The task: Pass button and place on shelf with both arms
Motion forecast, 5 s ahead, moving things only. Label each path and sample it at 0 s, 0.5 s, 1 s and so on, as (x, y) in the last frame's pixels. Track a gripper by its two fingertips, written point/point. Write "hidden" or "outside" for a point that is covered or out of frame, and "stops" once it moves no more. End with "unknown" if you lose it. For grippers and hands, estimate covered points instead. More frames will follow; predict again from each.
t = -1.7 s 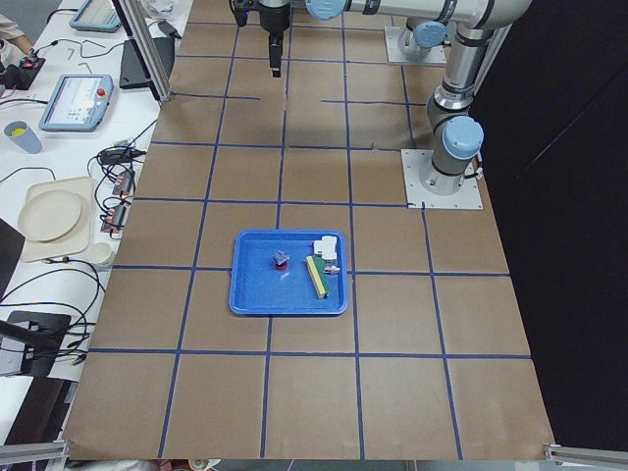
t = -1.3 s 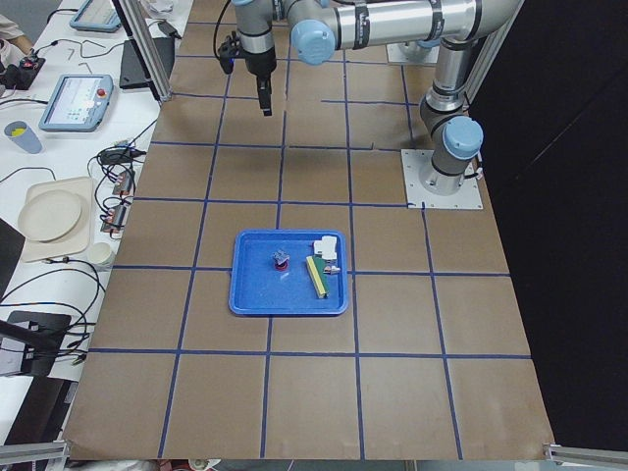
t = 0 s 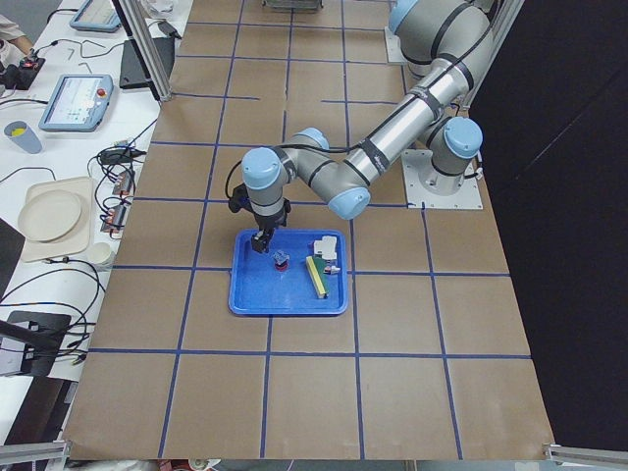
red push button: (282, 260) (282, 260) (282, 260) (282, 259) (282, 252) hidden hidden hidden (301, 15) (303, 13) (307, 9)
robot's left gripper: (266, 250)/(283, 226) (272, 263)/(290, 242) (274, 266)/(291, 246) (279, 262)/(287, 252) (282, 243)/(289, 233) (294, 169)/(298, 157) (297, 94)/(299, 80) (299, 50)/(298, 37) (305, 29)/(304, 17) (312, 23)/(311, 10) (314, 21)/(314, 9)

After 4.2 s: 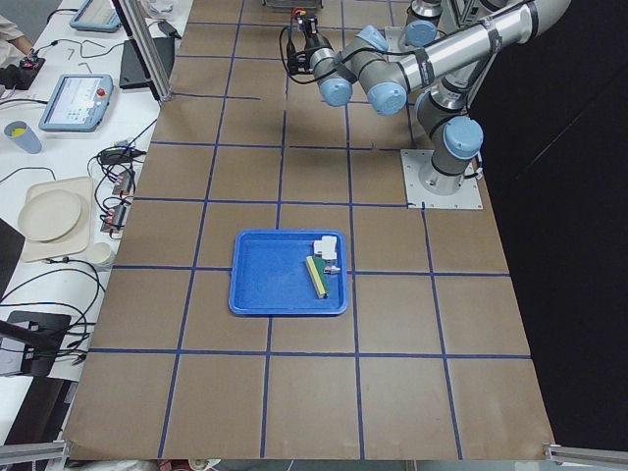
red push button: (301, 15) (305, 11) (308, 8) stops
robot's left gripper: (307, 28)/(306, 16) (314, 21)/(313, 9) (314, 20)/(314, 8) (314, 20)/(314, 8) (315, 20)/(314, 8) (315, 20)/(314, 8) (315, 20)/(314, 8) (315, 22)/(314, 7) (315, 29)/(313, 2) (309, 55)/(304, 25) (295, 95)/(292, 66)
robot's right gripper: outside outside (292, 2)/(319, 3) (295, 5)/(322, 5) (299, 9)/(327, 8) (301, 10)/(328, 9) (307, 13)/(322, 12) (308, 12)/(320, 12) (306, 11)/(317, 11) (301, 4)/(311, 5) outside

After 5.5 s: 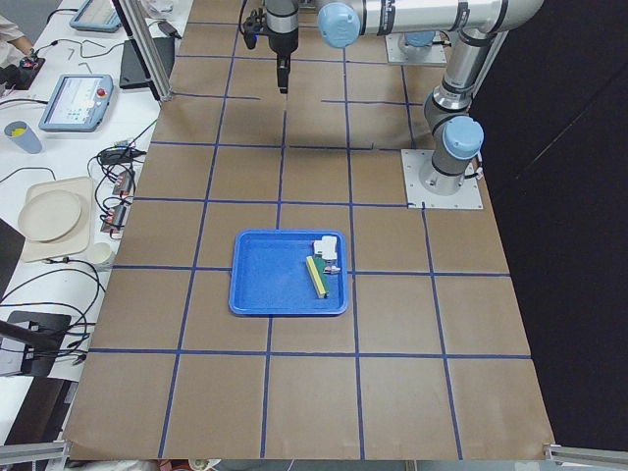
robot's left gripper: (284, 94)/(286, 72) (293, 83)/(295, 64) (286, 84)/(289, 65) (286, 83)/(289, 64) (285, 83)/(288, 63) (287, 80)/(289, 60) (290, 79)/(289, 58) stops

